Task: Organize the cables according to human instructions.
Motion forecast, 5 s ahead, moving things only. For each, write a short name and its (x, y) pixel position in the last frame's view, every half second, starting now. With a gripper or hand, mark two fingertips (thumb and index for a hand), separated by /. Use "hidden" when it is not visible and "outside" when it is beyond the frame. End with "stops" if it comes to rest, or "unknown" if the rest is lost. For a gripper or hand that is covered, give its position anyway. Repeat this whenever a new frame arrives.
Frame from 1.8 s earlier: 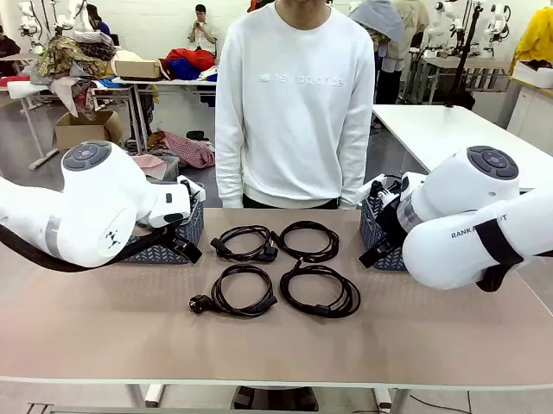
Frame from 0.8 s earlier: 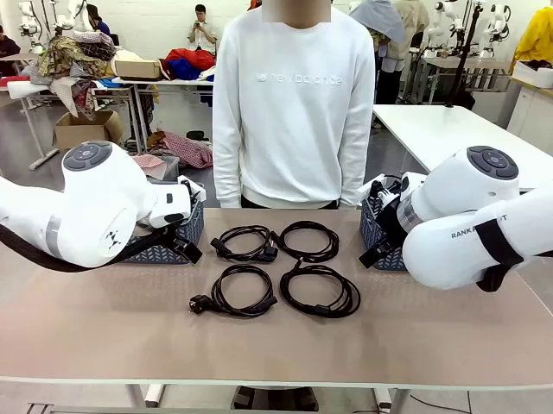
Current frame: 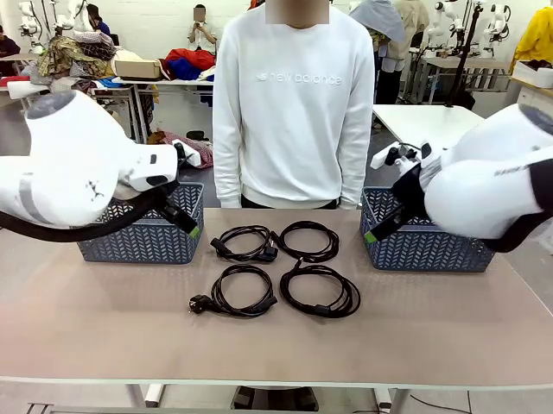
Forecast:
hand on the right: outside outside outside outside (404, 165)/(406, 173) (400, 168)/(410, 179) (396, 170)/(415, 185) (392, 169)/(413, 184) outside outside outside
robot's left gripper: (193, 231)/(170, 212) (171, 211)/(155, 195) (158, 197)/(144, 185) stops
robot's right gripper: (392, 219)/(370, 237) (412, 197)/(396, 212) (419, 188)/(404, 199) (420, 188)/(405, 198) (421, 189)/(405, 199) (421, 189)/(405, 199) (422, 189)/(406, 199) (422, 189)/(406, 199) (396, 202)/(379, 213) (368, 217)/(347, 232) (352, 233)/(331, 250)

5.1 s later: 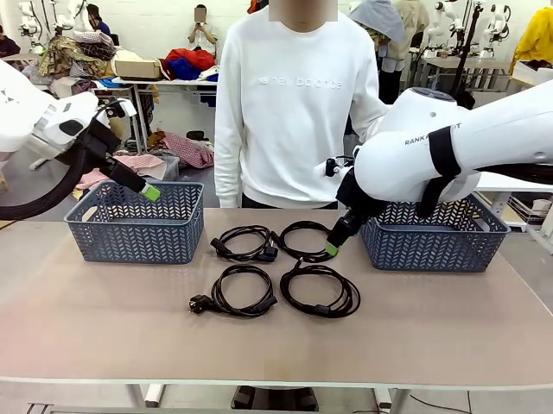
robot's right gripper: (352, 235)/(330, 252) (352, 235)/(330, 251) (343, 243)/(322, 260) (326, 263)/(305, 281) (319, 274)/(297, 293) (314, 281)/(292, 301) (313, 286)/(292, 305) (315, 288)/(296, 311) (315, 291)/(296, 315) (310, 296)/(295, 314) (304, 301)/(298, 308)

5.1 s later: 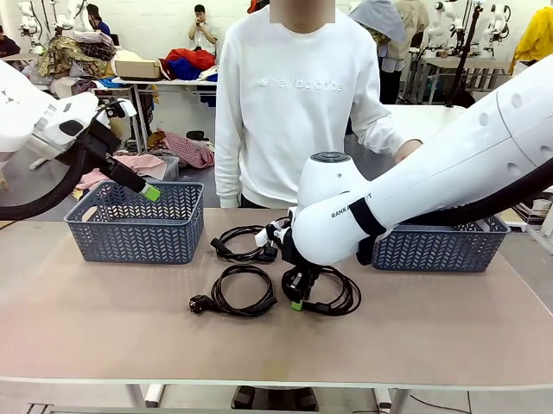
coiled black cable: (321, 290) (319, 289) (318, 283) (323, 255) (341, 228) (367, 208) (372, 202) (380, 200) (406, 194) (426, 193) (429, 196)
robot's right gripper: (302, 301)/(298, 306) (301, 302)/(298, 305) (298, 307)/(295, 309) (311, 276)/(309, 279) (343, 249)/(343, 251) (379, 220)/(380, 222) (378, 222)/(379, 224) (380, 221)/(382, 223) (409, 211)/(410, 213) (436, 211)/(438, 213) (436, 215)/(438, 217)

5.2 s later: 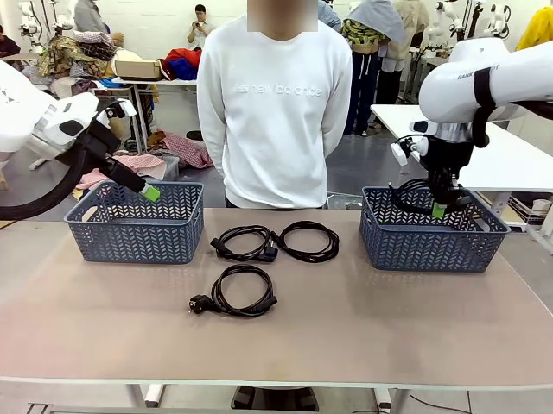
coiled black cable: (430, 197) (429, 198) (422, 201) (423, 204) (418, 225) (414, 241) stops
robot's right gripper: (436, 214)/(437, 216) (435, 215)/(436, 217) (427, 217)/(429, 219) (428, 219)/(429, 222) (425, 213)/(431, 224) (423, 204)/(432, 220) (425, 203)/(435, 220) (423, 202)/(432, 218) (410, 190)/(414, 209) (385, 206)/(386, 227) (379, 231)/(380, 255)

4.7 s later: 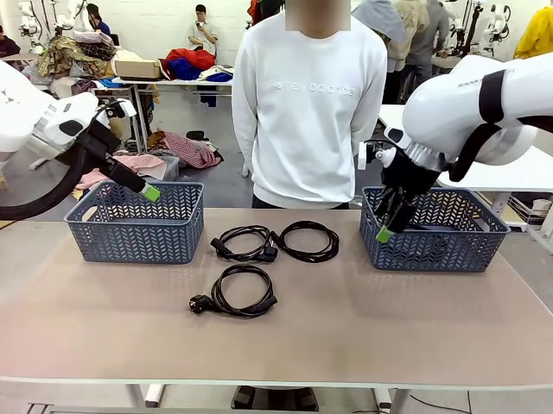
hand on the left: outside outside outside (124, 158)/(112, 164) (136, 166)/(123, 173) (148, 175)/(134, 182) (160, 184)/(144, 191) outside outside outside outside
robot's left gripper: (155, 196)/(140, 185) (155, 196)/(140, 185) (155, 196)/(140, 185) (155, 196)/(140, 185) (155, 196)/(140, 185) (155, 196)/(140, 185) (177, 220)/(167, 200) (197, 268)/(201, 240) (197, 288)/(207, 259) (198, 289)/(209, 261) (212, 306)/(224, 277)
robot's right gripper: (379, 217)/(380, 240) (381, 233)/(382, 257) stops

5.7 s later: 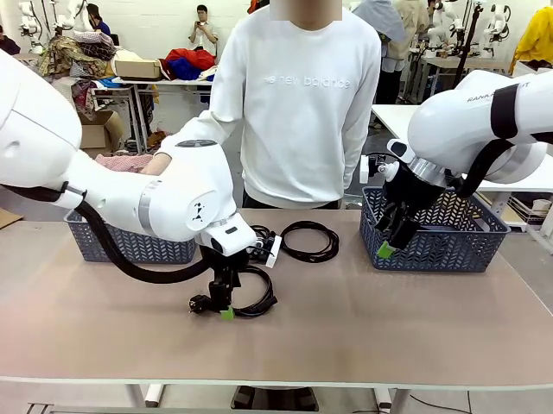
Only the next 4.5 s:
hand on the left: (151, 187)/(135, 196) (150, 189)/(133, 197) (151, 189)/(133, 198) (150, 189)/(132, 198) (153, 191)/(135, 200) (154, 191)/(136, 200) (155, 190)/(137, 199) (156, 189)/(139, 198) (164, 175)/(151, 183) (174, 155)/(165, 161)
robot's left gripper: (229, 316)/(238, 286) (232, 316)/(240, 287) (231, 318)/(239, 289) (231, 323)/(240, 294) (229, 327)/(238, 300) (230, 327)/(237, 304) (234, 320)/(237, 309) (233, 315)/(234, 314) (230, 316)/(232, 311) (239, 283)/(240, 278)

